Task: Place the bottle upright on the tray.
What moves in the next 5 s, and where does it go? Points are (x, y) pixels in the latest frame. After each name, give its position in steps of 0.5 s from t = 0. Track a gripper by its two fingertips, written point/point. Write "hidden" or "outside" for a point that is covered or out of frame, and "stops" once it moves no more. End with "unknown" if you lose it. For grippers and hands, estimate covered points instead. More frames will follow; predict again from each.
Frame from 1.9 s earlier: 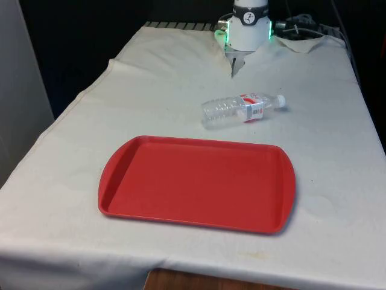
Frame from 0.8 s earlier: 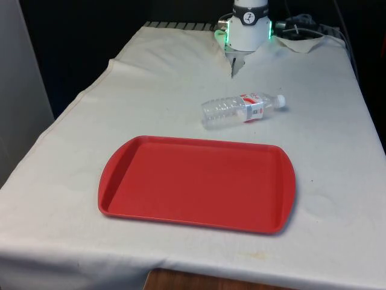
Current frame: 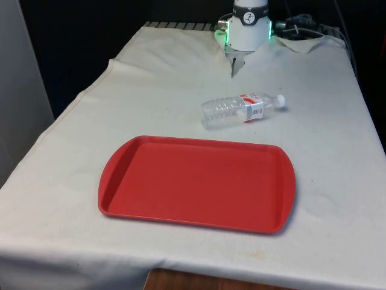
black two-finger gripper: outside outside (254, 26)/(297, 28) (250, 51)/(289, 53) (244, 72)/(282, 74) (243, 76)/(281, 77) (242, 79)/(281, 80) (243, 82)/(280, 82) stops

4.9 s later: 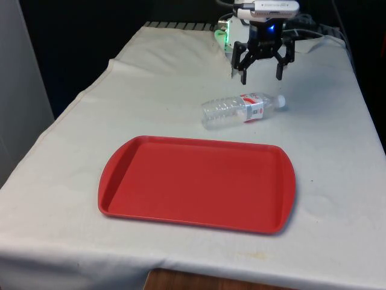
black two-finger gripper: (244, 84)/(279, 80) (244, 85)/(278, 79) (245, 85)/(277, 78) (246, 86)/(276, 77) (247, 87)/(274, 76) (249, 87)/(273, 75) (250, 88)/(271, 75) (252, 88)/(269, 74) (254, 89)/(268, 74) (256, 89)/(266, 74) (258, 89)/(264, 73)

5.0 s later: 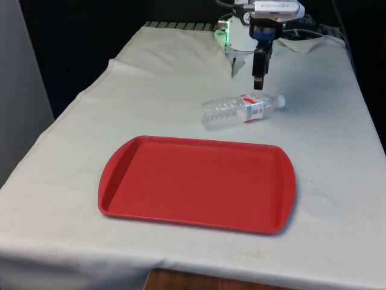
black two-finger gripper: (258, 89)/(264, 73) (261, 89)/(262, 73) (262, 89)/(259, 73) (265, 89)/(257, 73) (267, 89)/(255, 72) (268, 89)/(253, 73) (270, 91)/(252, 75) (269, 97)/(250, 80) (263, 101)/(245, 84) (262, 102)/(242, 85) (266, 102)/(245, 85)

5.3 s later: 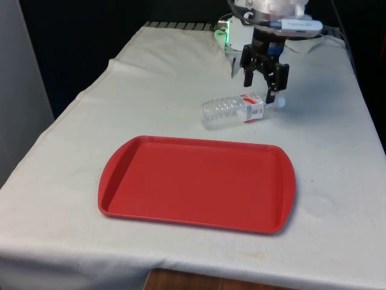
black two-finger gripper: (270, 103)/(247, 86) (274, 104)/(250, 88) (276, 104)/(251, 88) (275, 104)/(251, 88) (272, 105)/(250, 88) (269, 105)/(247, 88) (266, 103)/(245, 87) (264, 102)/(243, 87) (261, 101)/(241, 86) (260, 104)/(240, 88) (260, 107)/(240, 91)

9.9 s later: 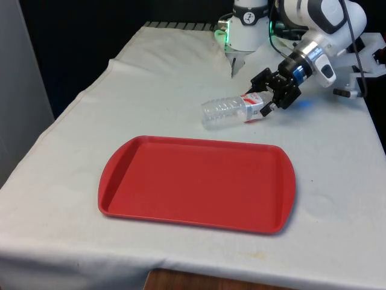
clear plastic water bottle: (241, 111) (241, 111) (241, 111) (241, 111) (242, 112) (244, 106) (244, 95) (244, 85) (243, 79) (243, 74) (243, 69)
black two-finger gripper: (262, 115)/(245, 98) (262, 116)/(245, 99) (262, 117)/(245, 100) (262, 118)/(245, 100) (256, 115)/(249, 103) (255, 108)/(248, 97) (256, 97)/(248, 86) (256, 87)/(248, 75) (256, 82)/(248, 69) (256, 77)/(249, 64) (257, 71)/(250, 58)

